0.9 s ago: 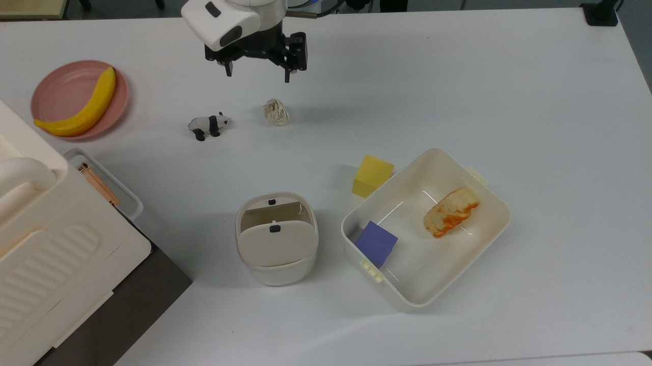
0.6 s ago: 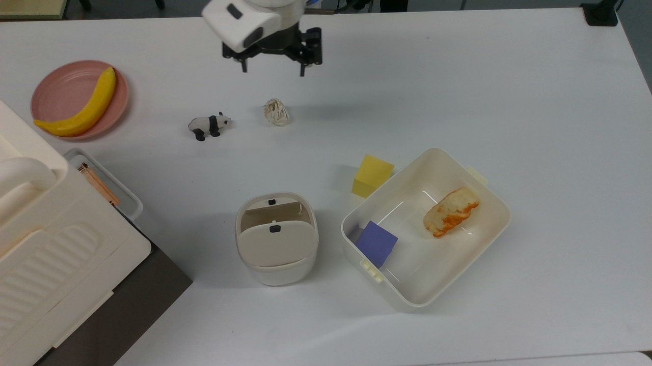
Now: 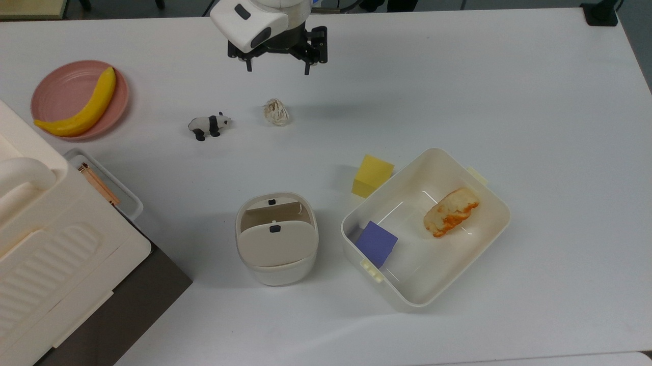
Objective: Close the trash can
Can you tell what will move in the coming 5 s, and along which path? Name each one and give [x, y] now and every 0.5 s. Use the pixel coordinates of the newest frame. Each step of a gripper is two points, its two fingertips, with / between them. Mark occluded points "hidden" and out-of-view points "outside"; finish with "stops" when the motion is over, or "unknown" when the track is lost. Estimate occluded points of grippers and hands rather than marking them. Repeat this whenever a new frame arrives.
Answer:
white trash can lid: [277, 244] [277, 244] [277, 244] [277, 244] [277, 244] [277, 244] [276, 236] [275, 229] stops
gripper: [253, 67]/[305, 71] [247, 70]/[294, 74] [262, 102]/[276, 103] [265, 143]/[273, 144] [265, 177]/[272, 177] [287, 218]/[294, 218] [293, 230]/[300, 230] [292, 193]/[295, 193] [297, 196]/[299, 196] [295, 198]/[297, 198] [286, 214]/[289, 214]

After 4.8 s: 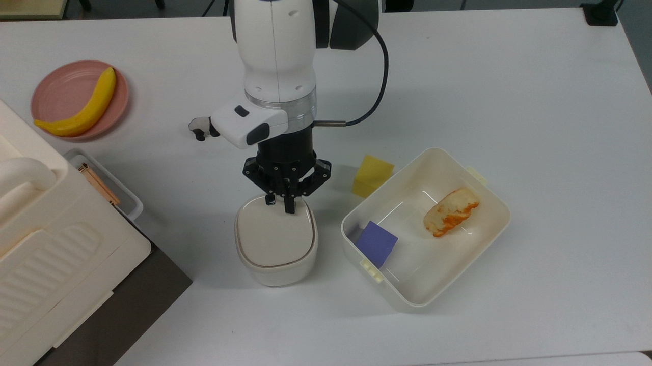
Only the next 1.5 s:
gripper: [290, 210]/[292, 211] [276, 216]/[278, 217] [267, 218]/[269, 218] [259, 188]/[274, 189]

